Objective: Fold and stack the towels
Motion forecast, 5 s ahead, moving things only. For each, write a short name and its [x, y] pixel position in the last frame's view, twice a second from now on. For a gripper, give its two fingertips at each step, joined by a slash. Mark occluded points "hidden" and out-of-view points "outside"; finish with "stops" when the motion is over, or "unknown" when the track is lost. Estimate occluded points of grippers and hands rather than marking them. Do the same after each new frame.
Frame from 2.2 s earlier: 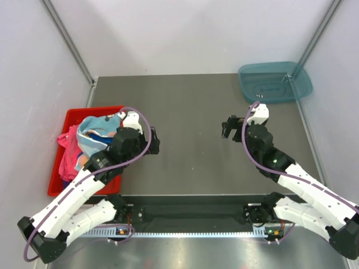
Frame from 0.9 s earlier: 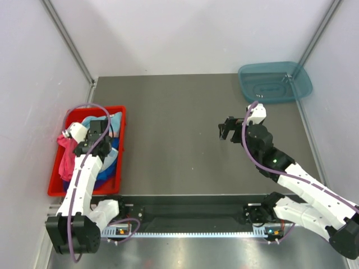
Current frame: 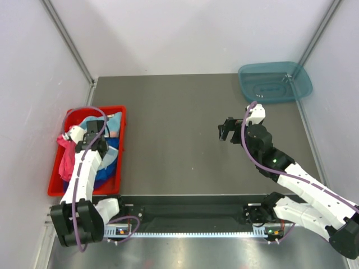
light blue polka-dot towel: [99, 139] [123, 131] [165, 150] [184, 167] [185, 170] [186, 171] [189, 167] [195, 161] stops
robot's left gripper: [99, 154]/[99, 154] [126, 120]/[126, 120] [198, 152]/[198, 152] [211, 183]/[212, 183] [159, 151]/[165, 149] [147, 156]/[153, 153] [151, 154]/[157, 151] [172, 139]/[181, 138] [176, 138]/[188, 139] [181, 138]/[190, 139] [181, 134]/[181, 134]
robot's right gripper: [220, 125]/[240, 125] [220, 124]/[240, 124] [235, 113]/[256, 118] [220, 123]/[238, 126] [182, 126]/[198, 127] [169, 135]/[178, 138] [179, 134]/[179, 134] [209, 119]/[209, 119] [216, 124]/[216, 124] stops

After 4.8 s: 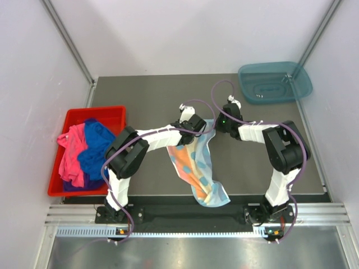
light blue polka-dot towel: [197, 163] [197, 162] [196, 159] [196, 157] [195, 156] [195, 156] [195, 156] [194, 154] [195, 138] [194, 123] [196, 126]
robot's left gripper: [181, 135]/[183, 135] [179, 131]/[180, 131] [172, 120]/[173, 120] [173, 118]/[174, 118] [167, 117]/[171, 116] [164, 119]/[171, 119] [165, 119]/[168, 119] [168, 117]/[168, 117] [166, 94]/[166, 94] [165, 81]/[165, 81] [162, 97]/[162, 97]
robot's right gripper: [214, 125]/[214, 125] [215, 124]/[215, 124] [213, 120]/[215, 121] [212, 116]/[216, 117] [214, 115]/[218, 116] [211, 116]/[215, 116] [211, 114]/[212, 114] [212, 114]/[212, 114] [218, 88]/[218, 88] [226, 80]/[226, 80] [237, 93]/[237, 93]

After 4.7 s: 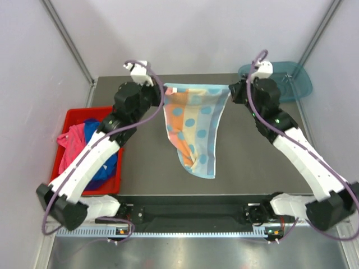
light blue polka-dot towel: [195, 125] [197, 127] [197, 127] [195, 123] [195, 116] [195, 107] [195, 118] [195, 127] [195, 131] stops
robot's left gripper: [165, 87]/[165, 87] [163, 101]/[163, 101] [161, 90]/[161, 90] [162, 79]/[162, 79] [168, 67]/[168, 67] [167, 65]/[167, 65] [169, 87]/[169, 87] [168, 107]/[168, 107] [171, 121]/[171, 121] [171, 126]/[171, 126] [171, 139]/[171, 139]
robot's right gripper: [231, 85]/[231, 85] [243, 93]/[243, 93] [243, 83]/[243, 83] [227, 79]/[227, 79] [224, 63]/[225, 63] [221, 58]/[221, 58] [223, 84]/[223, 84] [224, 108]/[224, 108] [226, 120]/[226, 120] [225, 128]/[226, 128] [224, 135]/[224, 135]

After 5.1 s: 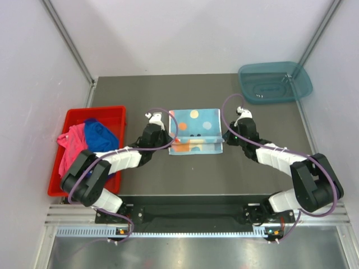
robot's left gripper: [171, 139]/[171, 139] [169, 142]/[171, 142] [167, 136]/[169, 136] [176, 150]/[177, 150] [177, 140]/[178, 140] [181, 112]/[182, 112] [180, 115]/[181, 115] [177, 113]/[179, 113] [173, 110]/[175, 109] [167, 110]/[173, 109] [166, 110]/[173, 109]
robot's right gripper: [224, 136]/[224, 136] [222, 140]/[222, 140] [222, 139]/[226, 140] [218, 148]/[221, 148] [218, 140]/[223, 141] [195, 113]/[196, 113] [197, 110]/[198, 110] [208, 108]/[209, 109] [211, 103]/[212, 103] [215, 98]/[220, 99] [214, 107]/[220, 108]

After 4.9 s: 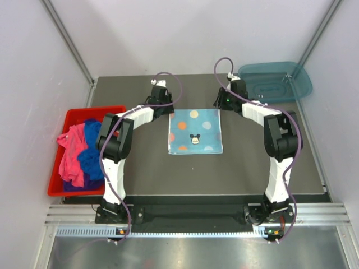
robot's left gripper: [166, 110]/[173, 109] [166, 110]/[172, 110] [167, 111]/[171, 111] [170, 111]/[170, 111] [170, 107]/[170, 107] [169, 105]/[169, 105] [168, 120]/[168, 120] [170, 130]/[170, 130] [169, 132]/[169, 132] [169, 137]/[169, 137] [164, 138]/[167, 137]
robot's right gripper: [214, 105]/[219, 106] [216, 111]/[221, 112] [216, 111]/[220, 111] [218, 111]/[218, 111] [218, 107]/[218, 107] [221, 105]/[221, 105] [222, 121]/[222, 121] [223, 131]/[223, 131] [224, 135]/[224, 135] [223, 139]/[223, 139] [223, 140]/[227, 140]

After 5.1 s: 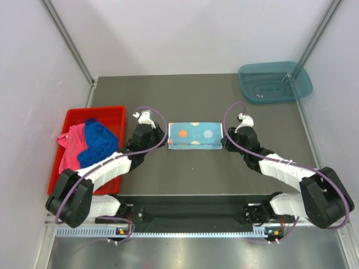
light blue polka-dot towel: [195, 136] [195, 136] [195, 136] [196, 137] [196, 137] [196, 137] [201, 126] [211, 108] [224, 94] [241, 85] [259, 86]
robot's left gripper: [165, 136]/[168, 135] [176, 137]/[178, 137] [176, 145]/[176, 145] [172, 139]/[173, 138] [190, 135]/[191, 135] [192, 144]/[193, 144] [186, 123]/[186, 123] [162, 126]/[163, 126] [152, 143]/[153, 143] [146, 145]/[147, 146] [143, 147]/[144, 147]
robot's right gripper: [222, 140]/[226, 140] [213, 138]/[216, 138] [214, 143]/[217, 144] [222, 138]/[228, 139] [217, 136]/[224, 137] [213, 138]/[217, 138] [220, 128]/[220, 128] [227, 96]/[228, 96] [242, 81]/[242, 81] [260, 76]/[261, 75] [279, 80]/[280, 80]

